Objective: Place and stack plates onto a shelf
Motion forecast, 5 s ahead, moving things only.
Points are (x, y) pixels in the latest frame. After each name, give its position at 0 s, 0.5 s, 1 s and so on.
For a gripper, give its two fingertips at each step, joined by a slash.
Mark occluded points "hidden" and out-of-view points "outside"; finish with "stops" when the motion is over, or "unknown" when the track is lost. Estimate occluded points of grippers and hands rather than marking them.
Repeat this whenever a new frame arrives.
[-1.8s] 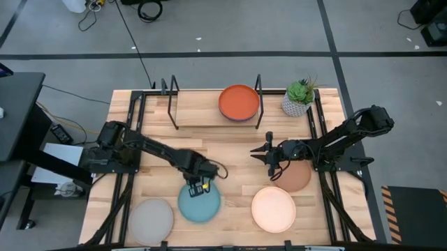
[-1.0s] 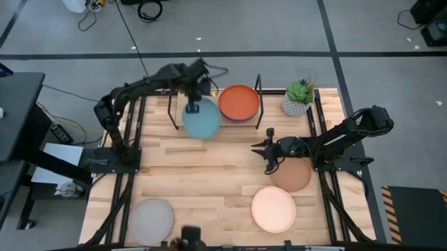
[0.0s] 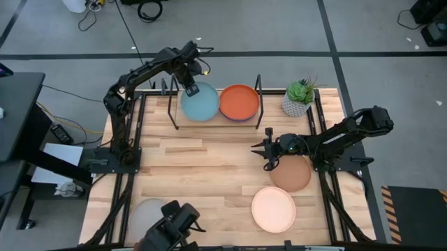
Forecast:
teal plate: (200, 102) (198, 102) (194, 106) stops
terracotta plate: (291, 173) (291, 173) (291, 173) (291, 173) (291, 173) (291, 173) (291, 173) (291, 173) (291, 172) (290, 167) (290, 154)
robot's left gripper: (191, 86)/(191, 87) (189, 87)/(189, 88) (188, 87)/(189, 90) (194, 104)/(196, 108) (194, 106)/(195, 111) (202, 126)/(204, 130) (220, 144)/(218, 150) (217, 141)/(215, 147) (215, 143)/(214, 149) (206, 154)/(204, 160) (205, 157)/(202, 163)
robot's right gripper: (251, 151)/(251, 147) (251, 152)/(251, 149) (251, 152)/(251, 149) (251, 152)/(251, 149) (251, 152)/(251, 149) (252, 152)/(252, 149) (250, 152)/(250, 150) (259, 154)/(259, 152) (284, 159)/(283, 154) (285, 156)/(284, 152) (275, 156)/(275, 154)

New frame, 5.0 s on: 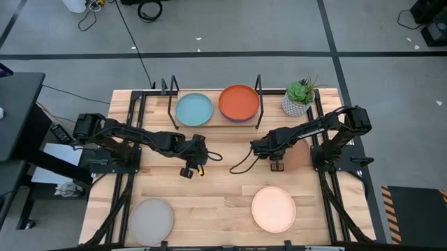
terracotta plate: (290, 154) (286, 151) (283, 149) (279, 147) (264, 156) (249, 162) (245, 163) (245, 159) (237, 143) (213, 117) (198, 102)
robot's left gripper: (205, 157)/(202, 163) (204, 156)/(202, 162) (201, 156)/(200, 162) (208, 156)/(206, 162) (225, 158)/(221, 165) (237, 158)/(232, 166) (240, 160)/(237, 166) (237, 161)/(236, 163) (227, 150)/(227, 152) (203, 113)/(204, 115) (198, 111)/(199, 113)
robot's right gripper: (275, 156)/(275, 154) (277, 156)/(277, 155) (274, 165)/(274, 160) (276, 165)/(277, 162) (274, 175)/(274, 175) (266, 179)/(266, 179) (262, 181)/(262, 181) (259, 181)/(258, 177) (269, 161)/(268, 152) (266, 165)/(266, 157) (265, 166)/(265, 157)

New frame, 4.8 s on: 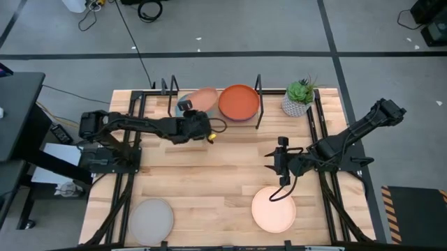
grey plate: (151, 222) (151, 222) (151, 222) (151, 222) (151, 222) (151, 222) (151, 222) (151, 222) (151, 222) (153, 215) (155, 208)
robot's left gripper: (197, 111)/(198, 113) (197, 111)/(197, 113) (192, 115)/(193, 120) (197, 122)/(198, 129) (198, 114)/(200, 120) (199, 115)/(200, 121) (198, 159)/(199, 165) (182, 189)/(187, 194) (168, 205)/(175, 206) (168, 214)/(175, 214) (172, 214)/(174, 215)
robot's right gripper: (265, 165)/(265, 157) (266, 168)/(265, 159) (266, 168)/(265, 159) (266, 169)/(265, 160) (266, 169)/(265, 161) (266, 169)/(265, 161) (263, 170)/(262, 162) (258, 160)/(259, 152) (258, 172)/(256, 164) (259, 178)/(257, 170) (259, 178)/(257, 170)

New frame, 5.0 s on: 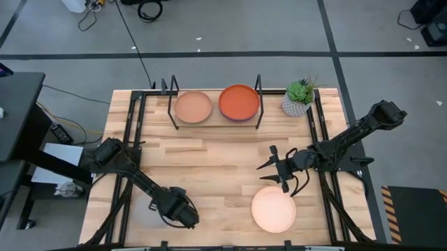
grey plate: (155, 208) (174, 170) (193, 133) (207, 103) (199, 104) (191, 104) (191, 105) (192, 105) (193, 107) (195, 108) (196, 109)
robot's left gripper: (172, 214)/(174, 215) (207, 191)/(207, 192) (217, 141)/(217, 142) (201, 118)/(201, 118) (192, 118)/(192, 119) (188, 121)/(188, 121) (193, 119)/(193, 121) (193, 110)/(193, 113) (202, 117)/(202, 120) (201, 117)/(201, 119) (206, 118)/(206, 121)
robot's right gripper: (259, 178)/(257, 170) (259, 176)/(257, 168) (257, 164)/(257, 156) (257, 162)/(257, 153) (257, 160)/(258, 151) stops

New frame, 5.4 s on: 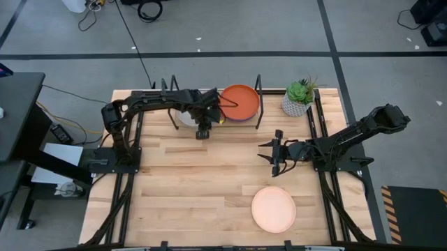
robot's left gripper: (211, 128)/(211, 129) (217, 145)/(217, 146) (220, 157)/(220, 158) (222, 163)/(221, 168) (217, 142)/(216, 147) (214, 109)/(215, 114) (209, 110)/(210, 114) (216, 109)/(217, 113) (214, 106)/(216, 110) (216, 105)/(217, 109) (217, 110)/(218, 115)
robot's right gripper: (257, 154)/(258, 147) (259, 158)/(259, 151) (260, 163)/(260, 156) (257, 171)/(257, 164) (259, 186)/(258, 179) (264, 185)/(263, 178) (264, 184)/(263, 177) (263, 184)/(263, 177) (263, 185)/(262, 178) (262, 184)/(262, 177) (267, 193)/(265, 186)

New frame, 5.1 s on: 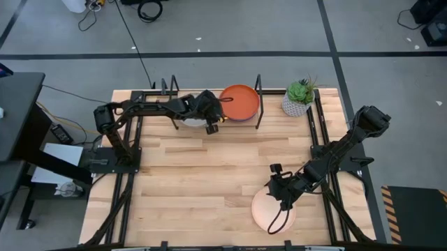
light pink plate: (274, 209) (274, 209) (274, 209) (274, 209) (274, 209) (274, 209) (274, 209) (272, 207) (266, 200) (260, 194) (259, 193)
robot's left gripper: (219, 112)/(220, 117) (222, 115)/(222, 119) (222, 114)/(222, 119) (222, 114)/(222, 119) (222, 114)/(222, 119) (221, 115)/(221, 120) (218, 116)/(218, 121) (217, 132)/(216, 137) (226, 160)/(223, 164) (236, 170)/(229, 174) (247, 172)/(240, 175)
robot's right gripper: (267, 194)/(265, 187) (264, 179)/(264, 173) (260, 168)/(262, 162) (259, 169)/(260, 163) (259, 169)/(260, 163) (266, 180)/(266, 175) (270, 187)/(269, 181) (272, 190)/(272, 184) (268, 178)/(268, 178) (264, 172)/(264, 172) (259, 171)/(259, 171)

